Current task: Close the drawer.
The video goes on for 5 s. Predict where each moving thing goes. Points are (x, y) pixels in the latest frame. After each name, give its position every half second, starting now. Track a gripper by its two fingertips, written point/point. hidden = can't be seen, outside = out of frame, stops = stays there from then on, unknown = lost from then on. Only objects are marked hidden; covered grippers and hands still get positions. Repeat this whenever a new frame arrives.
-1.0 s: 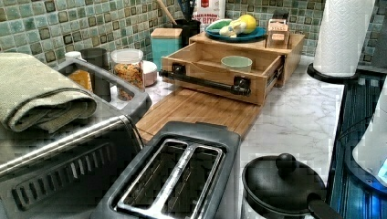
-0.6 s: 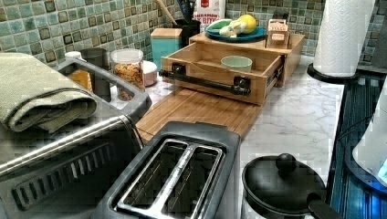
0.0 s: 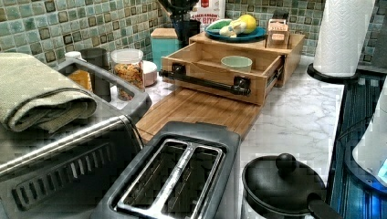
wooden drawer with black handle: (223, 70) (223, 70) (223, 70) (223, 70) (223, 70) (223, 70) (226, 68) (233, 62) (241, 57) (243, 55) (244, 54)
black robot gripper: (183, 44)/(185, 43) (181, 58)/(183, 56) (180, 74)/(182, 72) (170, 81)/(172, 79) (183, 96)/(186, 94) (194, 105)/(197, 103) (204, 100)/(207, 98) (214, 89)/(217, 87) (225, 78)/(227, 76) (228, 76)/(231, 74) (229, 74)/(232, 73)

